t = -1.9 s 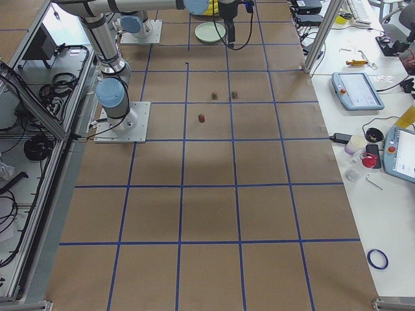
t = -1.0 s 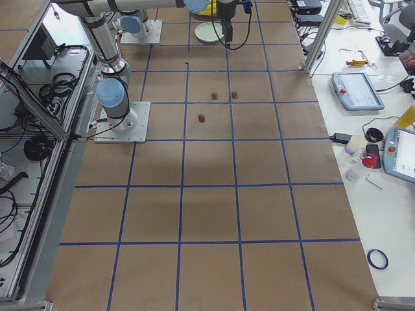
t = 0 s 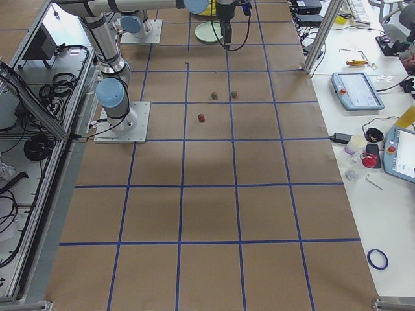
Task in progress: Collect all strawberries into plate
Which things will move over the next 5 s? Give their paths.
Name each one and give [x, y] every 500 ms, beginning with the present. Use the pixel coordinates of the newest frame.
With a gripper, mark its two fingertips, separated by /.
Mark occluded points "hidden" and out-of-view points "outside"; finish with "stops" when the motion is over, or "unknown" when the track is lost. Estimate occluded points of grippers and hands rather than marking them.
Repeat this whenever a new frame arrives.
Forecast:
red strawberry: [202, 118] [202, 118] [202, 118] [202, 118] [202, 118] [202, 118] [202, 118] [213, 105] [225, 91] [220, 81] [215, 70]
robot's right gripper: [224, 36]/[227, 49] [225, 42]/[228, 55] [222, 73]/[224, 86] [211, 97]/[212, 110] [203, 106]/[205, 119] [201, 110]/[203, 122] [202, 116]/[202, 121] [212, 111]/[213, 116] [225, 88]/[226, 92] [221, 66]/[221, 70] [214, 61]/[214, 65]

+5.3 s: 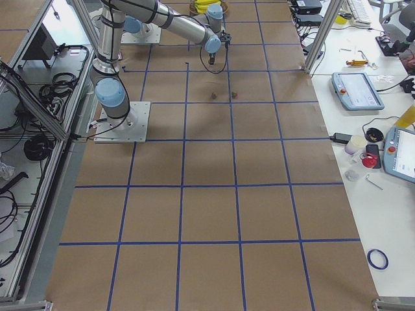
red strawberry: [211, 63] [203, 66] hidden hidden hidden hidden hidden [204, 66] [204, 66] [204, 66] hidden
red-green strawberry: [235, 95] [235, 95] [235, 95] [235, 95] [235, 95] [230, 82] [224, 67] [218, 58] [211, 59] [211, 58] hidden
robot's right gripper: [211, 59]/[211, 64] [215, 59]/[214, 69] [227, 76]/[227, 87] [231, 87]/[233, 98] [231, 91]/[233, 100] [235, 90]/[236, 94] [232, 68]/[231, 72] [213, 56]/[212, 60] [209, 54]/[208, 61] [222, 62]/[221, 72] [221, 85]/[222, 95]

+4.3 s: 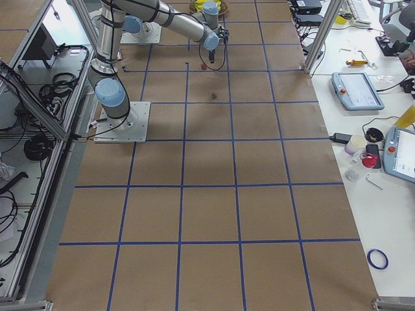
red-green strawberry: [214, 96] [214, 96] [214, 96] [217, 90] [222, 80] [223, 71] [219, 68] [216, 65] hidden hidden hidden
robot's right gripper: [213, 53]/[212, 63] [224, 76]/[224, 86] [217, 89]/[218, 99] [215, 92]/[216, 99] [221, 86]/[221, 91] [221, 63]/[221, 68] [217, 63]/[216, 68] [219, 56]/[218, 67] [225, 79]/[227, 90] [228, 86]/[232, 100] [229, 54]/[233, 70]

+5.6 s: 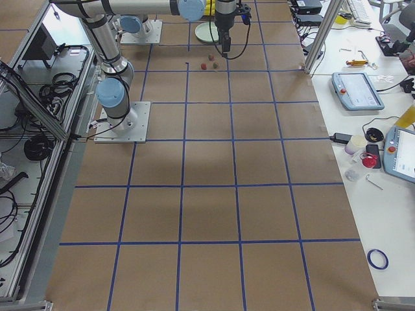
red-green strawberry: [211, 58] [211, 58] [211, 58] [211, 58] [211, 58] [211, 58] [211, 58] [211, 57] [212, 56] [212, 53] [212, 44]
robot's left gripper: outside outside outside outside/[218, 0] outside/[218, 1] [218, 5]/[217, 13] [214, 30]/[214, 40] [211, 47]/[211, 56] [210, 53]/[210, 60] [213, 51]/[212, 55] [215, 33]/[215, 37]

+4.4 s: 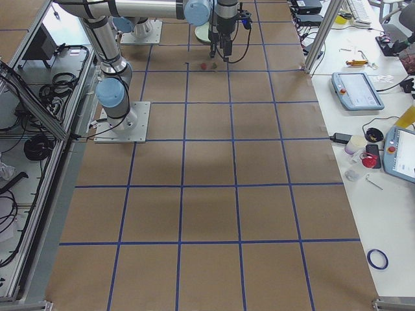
red-green strawberry: [212, 55] [212, 46] [213, 38] hidden hidden hidden hidden hidden hidden hidden hidden
robot's left gripper: [211, 53]/[211, 57] [216, 37]/[215, 40] [211, 29]/[210, 33] [213, 28]/[213, 37] [215, 43]/[218, 52] [216, 55]/[219, 65] [214, 61]/[216, 69] [214, 60]/[215, 64] [214, 36]/[214, 40] [206, 31]/[206, 35] [209, 32]/[210, 42]

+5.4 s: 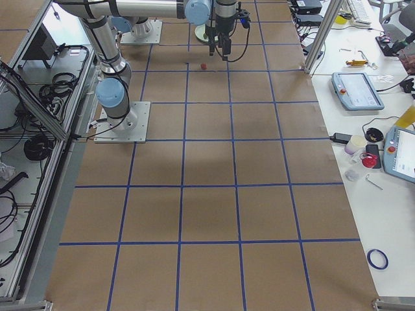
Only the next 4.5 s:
red strawberry: [204, 66] [206, 64] [207, 61] [209, 58] [210, 40] [209, 32] [206, 31] stops
robot's left gripper: [209, 44]/[210, 55] [204, 58]/[204, 67] [202, 64]/[203, 70] [208, 56]/[208, 60] [212, 34]/[211, 38] [209, 29]/[208, 35] [220, 12]/[219, 21] outside/[227, 7] outside/[225, 0] outside/[222, 0]
robot's right gripper: [221, 48]/[225, 60] [221, 48]/[225, 60] [221, 48]/[225, 60] [221, 48]/[225, 60] [221, 48]/[225, 60] [221, 48]/[225, 60] [221, 48]/[225, 60] [221, 48]/[225, 60] [220, 42]/[225, 53] [224, 35]/[228, 47]

